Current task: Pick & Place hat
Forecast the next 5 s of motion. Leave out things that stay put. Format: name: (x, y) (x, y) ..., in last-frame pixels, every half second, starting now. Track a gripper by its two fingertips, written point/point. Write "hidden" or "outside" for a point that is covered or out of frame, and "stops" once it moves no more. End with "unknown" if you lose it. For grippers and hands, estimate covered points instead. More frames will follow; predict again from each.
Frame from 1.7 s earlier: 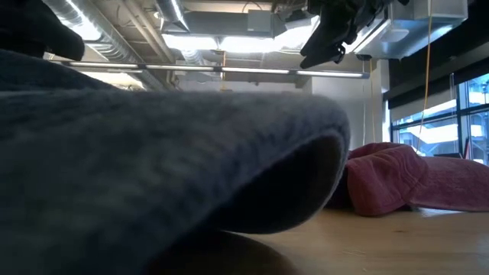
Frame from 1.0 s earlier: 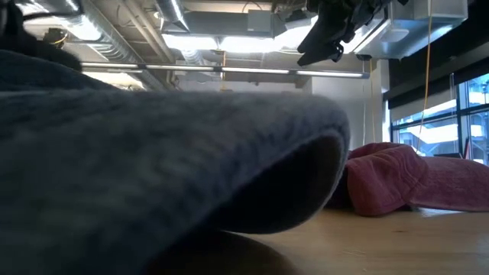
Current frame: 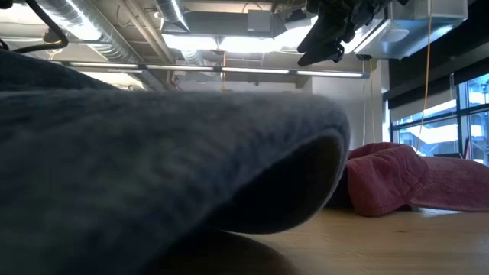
red baseball cap: hidden hidden hidden (191, 55) (191, 57) (147, 92) (138, 106) (132, 113) (129, 116) hidden hidden
blue-gray baseball cap: (149, 162) (153, 161) (158, 160) (162, 159) stops
robot's left gripper: outside outside (124, 102)/(126, 101) (195, 25)/(196, 23) (194, 28)/(195, 27) (156, 60)/(157, 59) (143, 73)/(144, 74) (133, 84)/(135, 84) (132, 84)/(135, 85) (133, 89)/(136, 91) (128, 87)/(136, 91)

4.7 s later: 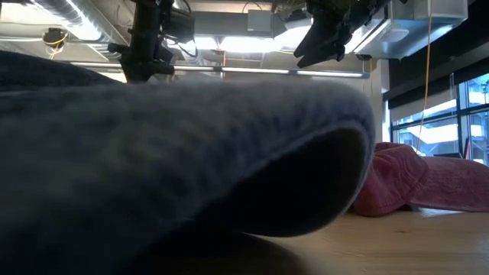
red baseball cap: (405, 180) (405, 180) (405, 180) (405, 180) (405, 180) (405, 180) (405, 180) (398, 180) (381, 163) (360, 123) (311, 24)
robot's left gripper: (133, 91)/(137, 93) (127, 82)/(138, 88) (135, 72)/(149, 74) (199, 43)/(212, 32) (273, 65)/(290, 42) (289, 118)/(312, 95) (290, 117)/(314, 94) (289, 118)/(313, 94) (289, 118)/(312, 95) (253, 89)/(274, 68) (217, 20)/outside
robot's right gripper: (295, 58)/(299, 67) (295, 58)/(298, 67) (301, 61)/(303, 71) (336, 53)/(326, 69) (388, 64)/(377, 84) (470, 111)/(468, 128) (477, 152)/(481, 170) (468, 154)/(468, 181) (444, 162)/(444, 164) (421, 125)/(420, 127) (384, 17)/(383, 19)

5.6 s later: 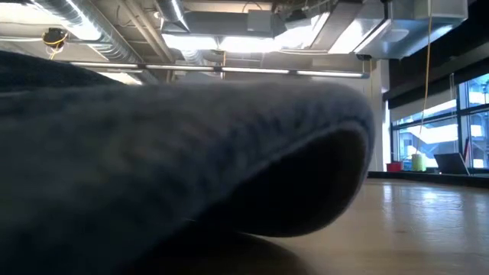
red baseball cap: hidden hidden hidden hidden hidden hidden hidden (243, 15) (191, 51) (158, 76) (152, 84)
robot's left gripper: outside outside outside outside outside outside outside outside (187, 33)/(188, 32) (175, 47)/(176, 47) (168, 57)/(169, 57)
robot's right gripper: outside outside outside outside outside outside outside outside/(347, 7) (347, 7)/(345, 22) (338, 19)/(340, 30) (328, 41)/(333, 49)

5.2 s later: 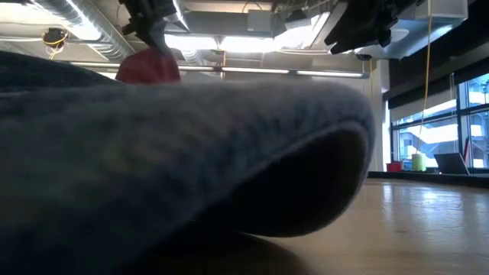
red baseball cap: (150, 87) (140, 88) (141, 99) (147, 116) hidden hidden hidden hidden hidden hidden hidden
robot's left gripper: (165, 56)/(165, 56) (158, 56)/(159, 56) (158, 69)/(158, 69) (164, 86)/(165, 86) (165, 91)/(166, 91) (159, 87)/(165, 90) (185, 57)/(194, 55) (197, 14)/outside (110, 18)/outside outside outside

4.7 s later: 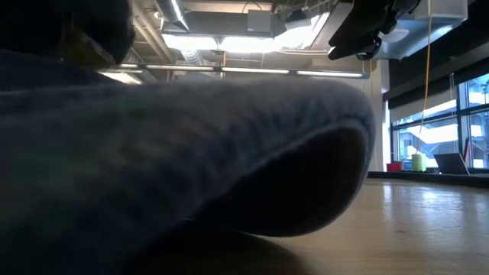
blue-gray baseball cap: (162, 159) (162, 159) (159, 167) (210, 149) (253, 134) (265, 131) (273, 127) (273, 119) (264, 90) (255, 61) (237, 86)
robot's left gripper: outside outside (94, 205)/(94, 206) (193, 114)/(193, 114) (245, 72)/(245, 72) (260, 70)/(260, 70) (260, 70)/(260, 70) (260, 66)/(261, 66) (239, 38)/(243, 34) outside (212, 0)/outside
robot's right gripper: (330, 48)/(330, 60) (331, 49)/(331, 61) (332, 51)/(331, 61) (332, 16)/(324, 35) (305, 19)/(297, 41) (283, 53)/(279, 69) (286, 59)/(283, 75) (287, 62)/(286, 63) (283, 49)/(283, 49) (257, 14)/(257, 14) (237, 50)/(237, 51)

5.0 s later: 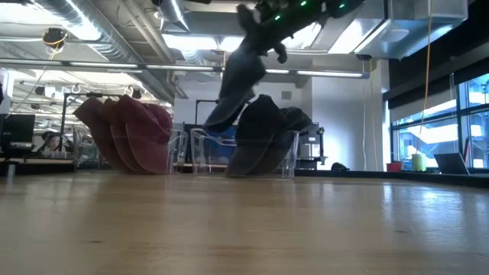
blue-gray baseball cap: (235, 89) (228, 107) (226, 122) (225, 135) (225, 139) stops
robot's left gripper: (211, 1)/outside (206, 11)/(209, 3) (204, 13)/(207, 6) (201, 18)/(203, 12) (193, 21)/(197, 16) (154, 19)/(157, 12) (132, 44)/(134, 36) (128, 61)/(129, 52) (129, 77)/(130, 68) (128, 78)/(127, 69) (127, 76)/(125, 67)
robot's right gripper: (236, 52)/(236, 52) (222, 84)/(222, 84) (219, 81)/(219, 82) (230, 96)/(231, 97) (230, 107)/(234, 107) (235, 69)/(248, 74) (303, 16)/(299, 34) (364, 36)/(351, 57) (380, 47)/(364, 68) (388, 41)/(370, 63) (387, 47)/(374, 67)

